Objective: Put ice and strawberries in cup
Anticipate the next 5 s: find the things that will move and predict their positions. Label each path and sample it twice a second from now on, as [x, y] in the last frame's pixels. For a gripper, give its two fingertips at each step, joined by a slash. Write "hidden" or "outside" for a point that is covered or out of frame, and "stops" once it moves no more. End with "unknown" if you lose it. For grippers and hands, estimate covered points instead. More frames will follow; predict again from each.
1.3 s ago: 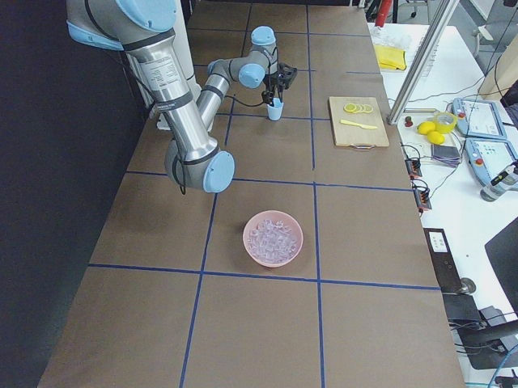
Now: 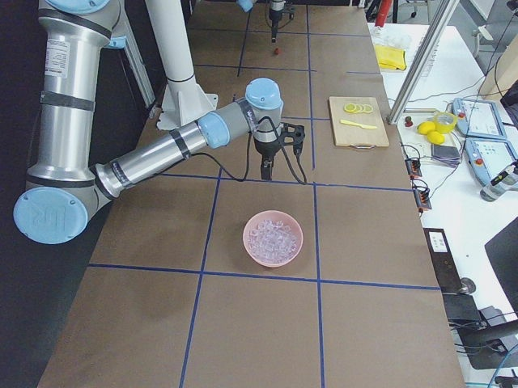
red strawberry: [277, 51] [277, 51] [277, 51] [277, 52] [276, 59] [275, 65] hidden hidden hidden hidden hidden
left gripper (near arm): [266, 180]/[266, 177] [266, 181]/[266, 177] [266, 181]/[266, 178] [266, 181]/[266, 178] [266, 181]/[266, 178] [266, 181]/[266, 178] [265, 181]/[265, 178] [265, 181]/[265, 178] [265, 181]/[265, 178] [265, 181]/[265, 178] [269, 193]/[269, 190]
right gripper (far arm): [274, 43]/[274, 40] [276, 50]/[276, 46] [277, 54]/[277, 50] [277, 56]/[277, 52] [276, 62]/[276, 58] [275, 68]/[275, 64] [272, 78]/[272, 74] [270, 86]/[270, 83] [273, 89]/[273, 86] [276, 92]/[276, 88] [280, 68]/[280, 65]

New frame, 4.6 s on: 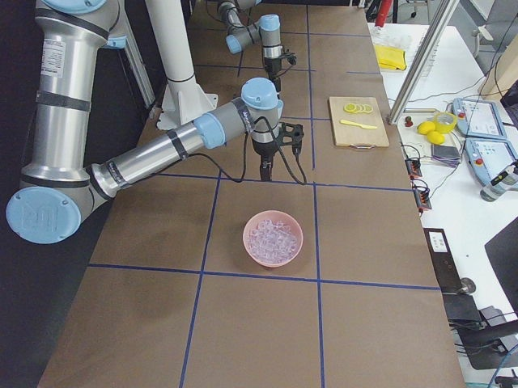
left gripper (near arm): [265, 181]/[265, 178] [270, 196]/[270, 193] [275, 212]/[275, 208] [278, 231]/[278, 228] [280, 252]/[280, 248] [277, 265]/[277, 262] [273, 271]/[273, 268] [276, 273]/[276, 270] [260, 273]/[260, 270] [250, 273]/[250, 270] [250, 274]/[250, 271]
right gripper (far arm): [277, 92]/[277, 89] [281, 62]/[281, 59] [285, 31]/[285, 28] outside outside outside outside outside outside outside outside

